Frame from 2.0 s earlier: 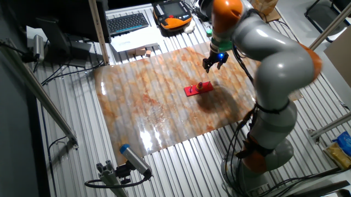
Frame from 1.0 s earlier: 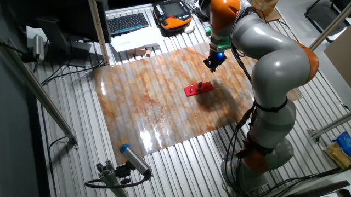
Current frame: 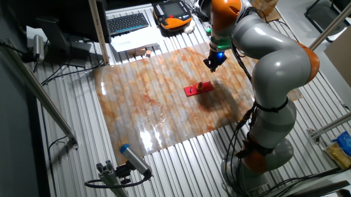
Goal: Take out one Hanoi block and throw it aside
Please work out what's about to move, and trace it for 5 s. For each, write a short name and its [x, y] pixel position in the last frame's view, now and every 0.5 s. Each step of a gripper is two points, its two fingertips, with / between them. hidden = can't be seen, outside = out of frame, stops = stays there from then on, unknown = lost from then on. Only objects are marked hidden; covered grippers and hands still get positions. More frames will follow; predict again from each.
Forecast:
gripper: [211, 71]/[213, 71] [211, 71]/[213, 71] [211, 71]/[213, 71] [211, 71]/[213, 71] [211, 71]/[213, 71] [211, 71]/[213, 71] [208, 72]/[211, 72] [202, 76]/[210, 75] [198, 81]/[206, 81] [197, 82]/[204, 81] [198, 83]/[203, 83]

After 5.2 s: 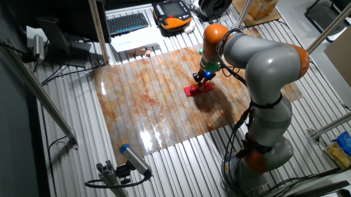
small purple Hanoi ring: [200, 84] [200, 84] [200, 84] [200, 84] [200, 84] [200, 84] [202, 82] [206, 76] [207, 76] [205, 75] [202, 75]
gripper: [198, 84]/[203, 83] [198, 84]/[202, 84] [198, 84]/[203, 83] [198, 84]/[203, 84] [198, 84]/[203, 84] [199, 84]/[202, 84] [200, 83]/[202, 83] [205, 77]/[207, 76] stops

